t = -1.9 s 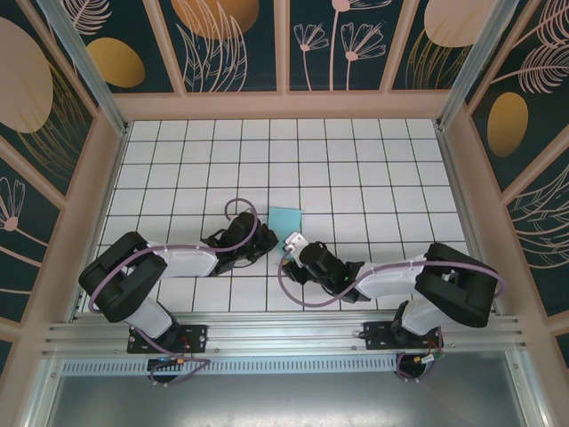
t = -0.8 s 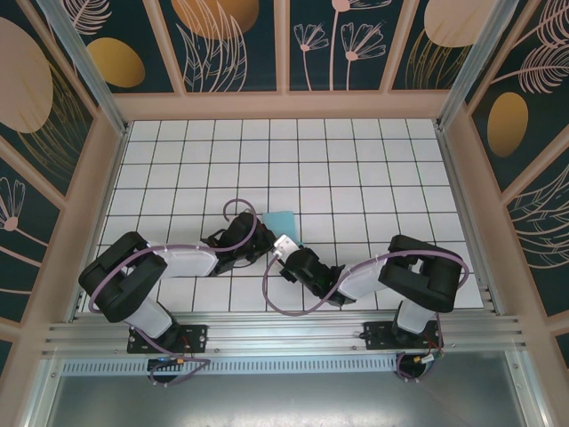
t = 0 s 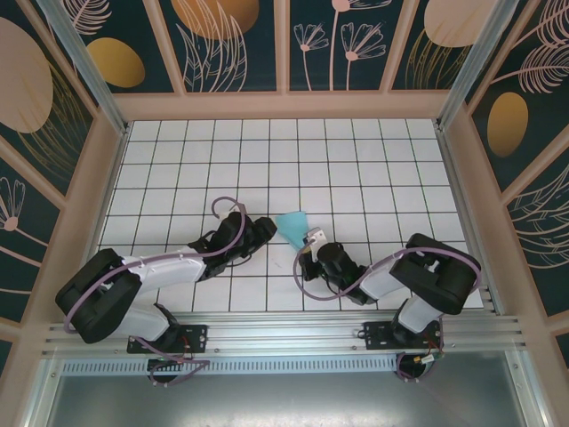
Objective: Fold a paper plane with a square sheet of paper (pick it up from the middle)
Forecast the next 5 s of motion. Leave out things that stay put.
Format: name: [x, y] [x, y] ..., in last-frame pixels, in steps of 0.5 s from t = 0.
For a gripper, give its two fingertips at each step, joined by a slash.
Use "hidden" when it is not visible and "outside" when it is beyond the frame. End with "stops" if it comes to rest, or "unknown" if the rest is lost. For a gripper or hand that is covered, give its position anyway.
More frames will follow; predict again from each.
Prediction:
light blue paper sheet: [294, 232] [297, 233] [300, 234] [306, 235] [314, 236] [318, 235] [318, 235] [318, 235] [322, 237] stops
robot's left gripper: [263, 235]/[273, 226] [269, 235]/[279, 228] [287, 236]/[297, 230] [293, 237]/[302, 231] [295, 236]/[304, 230] [294, 235]/[302, 230] [293, 235]/[302, 229] [293, 235]/[302, 229] [299, 233]/[308, 227] [302, 238]/[312, 232] [312, 235]/[319, 231]
robot's right gripper: [300, 252]/[300, 252] [303, 250]/[303, 250] [307, 252]/[307, 252] [308, 254]/[308, 254] [304, 251]/[308, 250] [309, 233]/[315, 233] [314, 237]/[315, 237] [319, 237]/[319, 237] [329, 246]/[329, 247] stops

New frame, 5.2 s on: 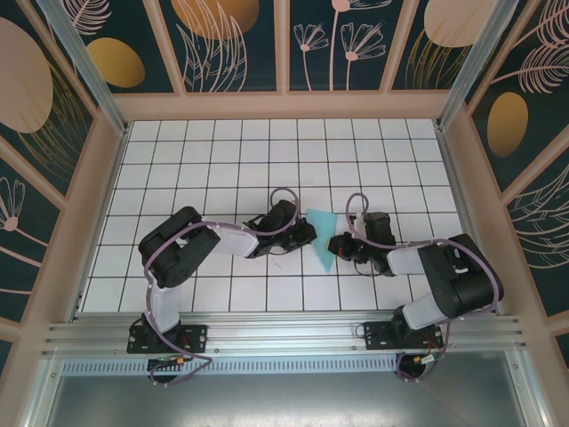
light blue paper sheet: [322, 238] [293, 243] [291, 242] [291, 242] [290, 243] [293, 242] [302, 240] [306, 241] [309, 242] [312, 243] [315, 243]
robot's left gripper: [314, 235]/[315, 234] [285, 241]/[286, 241] [284, 242]/[285, 242] [285, 242]/[285, 242] [284, 244]/[284, 243] [279, 245]/[285, 241] [274, 235]/[284, 227] [281, 238]/[289, 232] [298, 234]/[305, 229] [310, 237]/[317, 233] [314, 239]/[320, 236]
robot's right gripper: [327, 245]/[328, 245] [303, 246]/[305, 246] [298, 252]/[310, 244] [289, 264]/[300, 253] [289, 257]/[295, 251] [294, 255]/[294, 255] [307, 254]/[307, 254] [309, 252]/[309, 252] [315, 253]/[315, 253] stops

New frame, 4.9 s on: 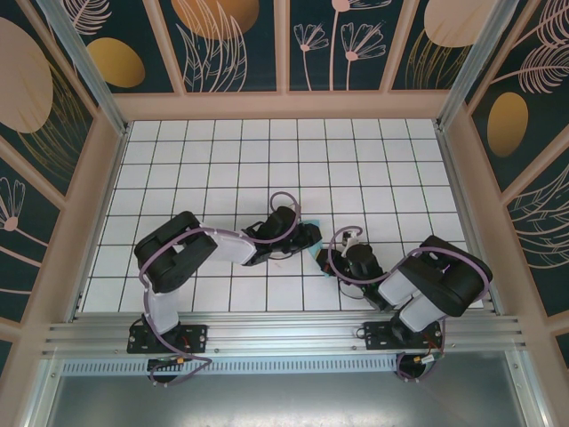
robot's right gripper: [318, 252]/[318, 253] [313, 251]/[319, 254] [323, 257]/[325, 258] [322, 257]/[327, 259] [320, 257]/[320, 257] [328, 259]/[329, 259] [324, 258]/[324, 258] [325, 261]/[325, 261] stops

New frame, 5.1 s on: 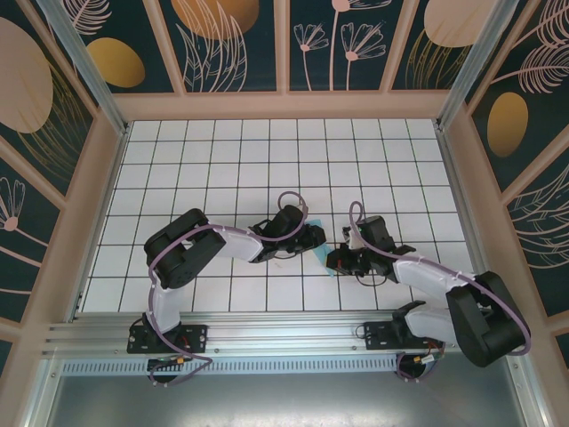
robot's left gripper: [317, 240]/[324, 237] [318, 240]/[324, 237] [318, 240]/[325, 237] [310, 222]/[321, 217] [305, 231]/[313, 226] [313, 235]/[320, 230] [311, 232]/[319, 227] [311, 230]/[319, 226] [305, 224]/[315, 220] [293, 215]/[304, 210] [301, 215]/[309, 212]

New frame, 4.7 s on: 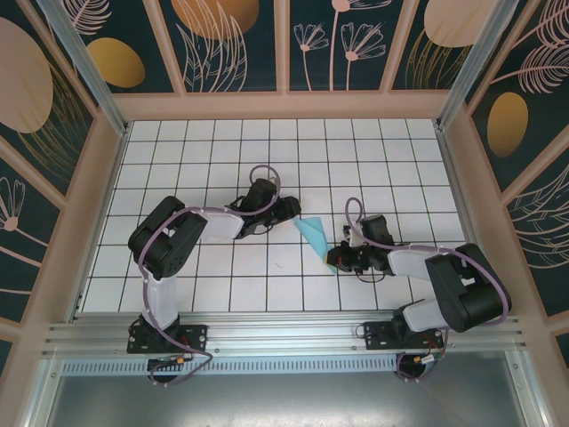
light blue paper sheet: [317, 241] [317, 241] [317, 241] [317, 241] [317, 241] [318, 241] [318, 241] [318, 241] [318, 241] [311, 242] [304, 245]
robot's left gripper: [287, 211]/[298, 207] [322, 231]/[329, 229] [322, 246]/[329, 244] [319, 242]/[327, 239] [305, 226]/[315, 222] [285, 211]/[296, 207] [283, 216]/[294, 211] [287, 220]/[297, 216] [294, 227]/[304, 223] [295, 227]/[304, 223] [289, 227]/[297, 223]
robot's right gripper: [326, 261]/[326, 261] [326, 261]/[326, 261] [326, 261]/[326, 261] [326, 261]/[326, 261] [326, 261]/[326, 261] [327, 261]/[327, 261] [331, 238]/[339, 241] [331, 247]/[340, 250] [328, 247]/[339, 250] [321, 253]/[325, 253] [306, 254]/[311, 253]

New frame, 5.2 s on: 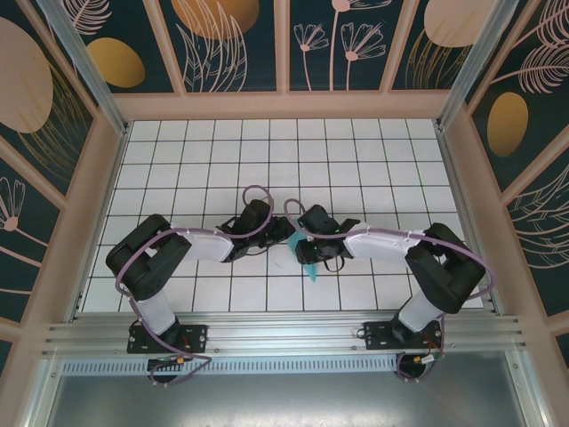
light blue paper sheet: [301, 246] [302, 246] [301, 247] [299, 248] [298, 249] [297, 248] [297, 246] [294, 236] [294, 222] stops
robot's left gripper: [286, 231]/[293, 227] [285, 235]/[289, 233] [284, 238]/[287, 236] [284, 238]/[287, 236] [284, 238]/[287, 236] [283, 238]/[287, 236] [280, 230]/[284, 228] [268, 225]/[273, 223] [265, 227]/[270, 225] stops
robot's right gripper: [302, 255]/[310, 253] [304, 249]/[317, 246] [304, 248]/[313, 247] [300, 251]/[309, 250] [301, 257]/[308, 255] [300, 255]/[304, 255] [302, 254]/[305, 253] [300, 242]/[301, 242] [298, 228]/[303, 227] [296, 226]/[302, 225] [291, 221]/[301, 219]

